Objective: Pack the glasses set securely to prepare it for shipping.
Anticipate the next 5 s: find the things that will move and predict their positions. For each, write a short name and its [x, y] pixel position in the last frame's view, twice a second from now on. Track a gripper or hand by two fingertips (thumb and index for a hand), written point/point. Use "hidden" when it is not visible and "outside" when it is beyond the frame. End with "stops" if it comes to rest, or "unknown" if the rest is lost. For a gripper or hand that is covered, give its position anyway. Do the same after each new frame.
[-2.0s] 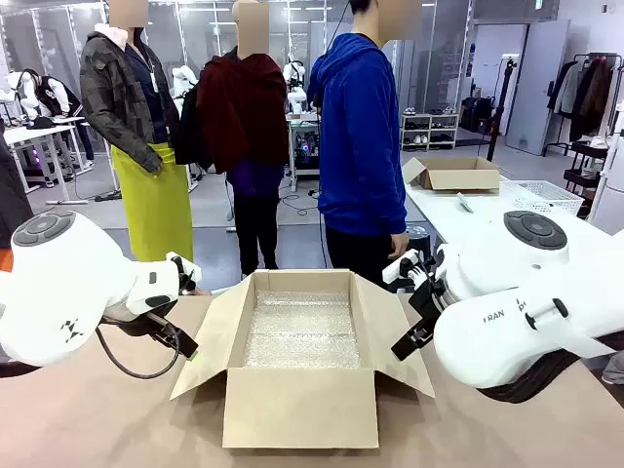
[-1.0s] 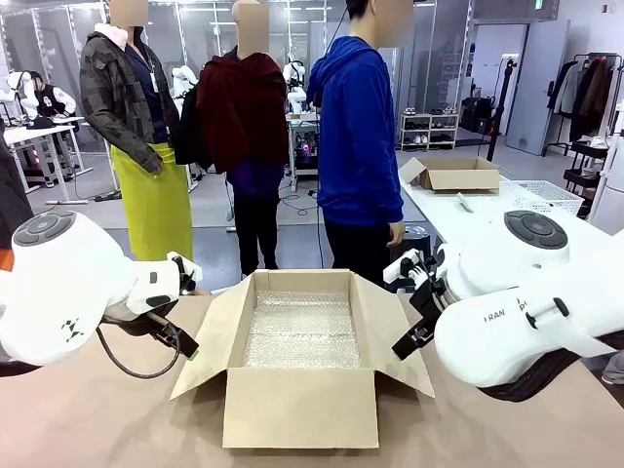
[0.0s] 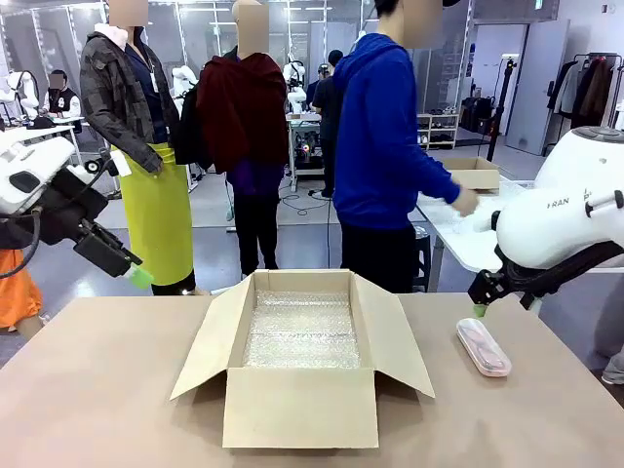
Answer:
pink translucent glasses case: [484, 347] [484, 347] [484, 347] [484, 347] [484, 347] [485, 347] [488, 340] [473, 314] [415, 288] [349, 283] [313, 288]
green translucent glasses case: hidden hidden hidden [451, 165] [442, 162] [436, 164] hidden [454, 183] hidden hidden hidden
hand on the left: [477, 204]/[469, 215] outside outside [461, 154]/[460, 162] [458, 152]/[456, 163] [459, 161]/[456, 176] [454, 177]/[459, 190] [451, 180]/[456, 196] [440, 181]/[445, 197] outside outside
hand on the right: outside outside outside [456, 152]/[465, 159] [447, 147]/[452, 154] outside [444, 168]/[453, 174] [451, 172]/[461, 176] outside outside outside
robot's right gripper: [524, 307]/[480, 312] [523, 307]/[480, 311] [514, 332]/[473, 335] [505, 343]/[467, 345] [506, 345]/[468, 345] [497, 352]/[469, 352] [494, 348]/[469, 349] [490, 315]/[465, 320] [414, 289]/[407, 305] [346, 272]/[347, 290] [315, 283]/[315, 299]

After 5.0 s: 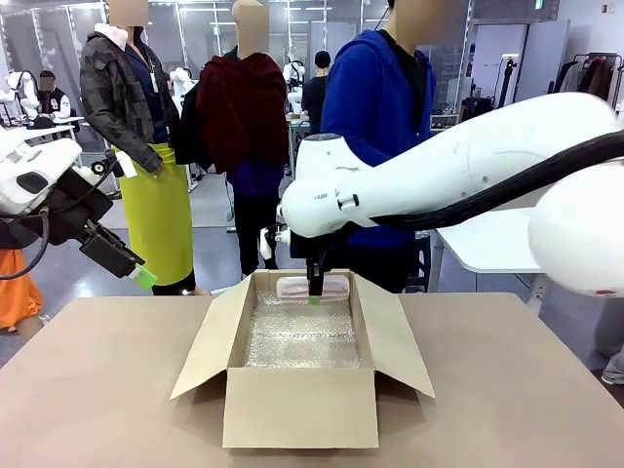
pink translucent glasses case: [313, 288] [309, 302] [309, 314] stops
robot's right gripper: [315, 283]/[315, 299] [310, 301]/[309, 318] [313, 296]/[312, 318] [314, 294]/[313, 317] [315, 294]/[313, 317] [315, 294]/[313, 317] [323, 268]/[320, 292] [365, 252]/[351, 273] [410, 259]/[386, 274] [487, 295]/[456, 301] [512, 293]/[475, 294]

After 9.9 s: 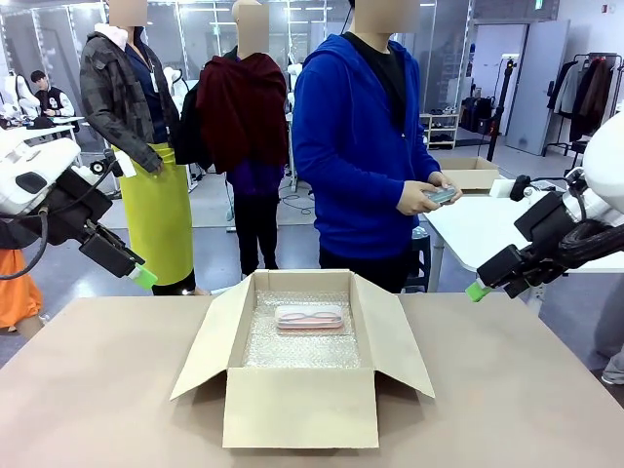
green translucent glasses case: [438, 195] [437, 196] [438, 197] [437, 197] [435, 198] [428, 205] [422, 215] [422, 227] [423, 239] [456, 271] [487, 325]
hand on the left: [439, 189]/[440, 206] [437, 190]/[439, 206] [438, 190]/[439, 208] [437, 190]/[438, 206] [437, 191]/[437, 207] [436, 197]/[436, 213] [437, 202]/[436, 219] [438, 208]/[435, 227] [434, 218]/[429, 238] [448, 253]/[460, 261] [462, 309]/[490, 311]
hand on the right: [446, 187]/[453, 201] [445, 188]/[453, 202] [446, 188]/[453, 202] [445, 189]/[452, 203] [444, 190]/[451, 204] [438, 193]/[445, 208] [434, 197]/[442, 212] [433, 201]/[445, 219] [430, 206]/[445, 228] [424, 212]/[436, 227] [416, 214]/[423, 225]

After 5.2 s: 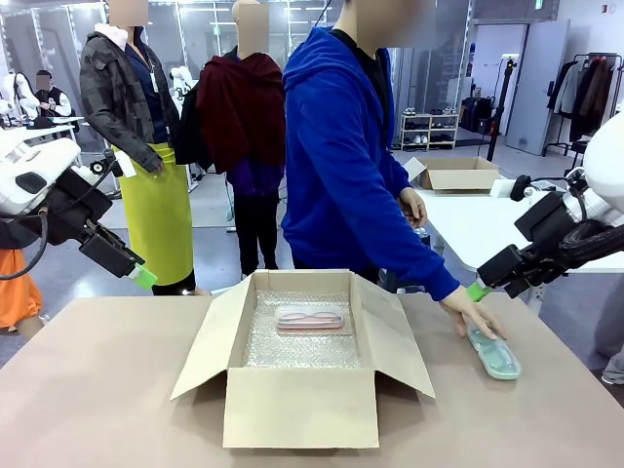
green translucent glasses case: [492, 350] [494, 350] [494, 350] [494, 350] [494, 350] [494, 350] [497, 351] [499, 351] [499, 340] [494, 309] [409, 292]
hand on the left: [463, 334]/[494, 337] [428, 282]/[441, 285] [438, 255]/[442, 262] [454, 241]/[455, 250] [451, 246]/[458, 251] [432, 221]/[431, 229] [459, 217]/[459, 226] [498, 217]/[499, 227] [522, 217]/[524, 228] outside [489, 223]/[494, 233]
hand on the right: [412, 214]/[417, 226] [429, 205]/[432, 213] [435, 203]/[442, 210] [437, 204]/[447, 210] [429, 212]/[435, 218] outside outside outside outside [476, 158]/[483, 166] outside
robot's right gripper: [508, 295]/[472, 296] [508, 295]/[472, 296] [521, 300]/[480, 297] [518, 301]/[473, 297] [518, 333]/[475, 328] [514, 346]/[474, 342] [515, 346]/[475, 342] [509, 352]/[480, 350] [510, 349]/[483, 347] [502, 311]/[476, 313] [416, 289]/[404, 303]

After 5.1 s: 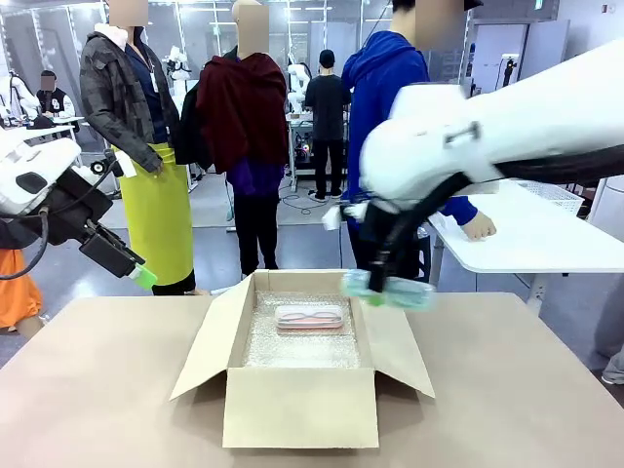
green translucent glasses case: [388, 290] [330, 309] [321, 316] [320, 320] [318, 331] [317, 341] [316, 347] stops
hand on the left: [489, 223]/[494, 233] [494, 215]/[497, 223] [488, 219]/[493, 225] outside outside [466, 90]/[469, 96] outside outside outside outside outside
robot's right gripper: [386, 288]/[376, 304] [328, 309]/[322, 326] [317, 308]/[310, 326] [320, 313]/[313, 331] [313, 332]/[307, 351] [314, 326]/[307, 354] [311, 323]/[304, 351] [311, 324]/[305, 351] [311, 324]/[305, 351] [312, 316]/[305, 343] [347, 272]/[332, 297]

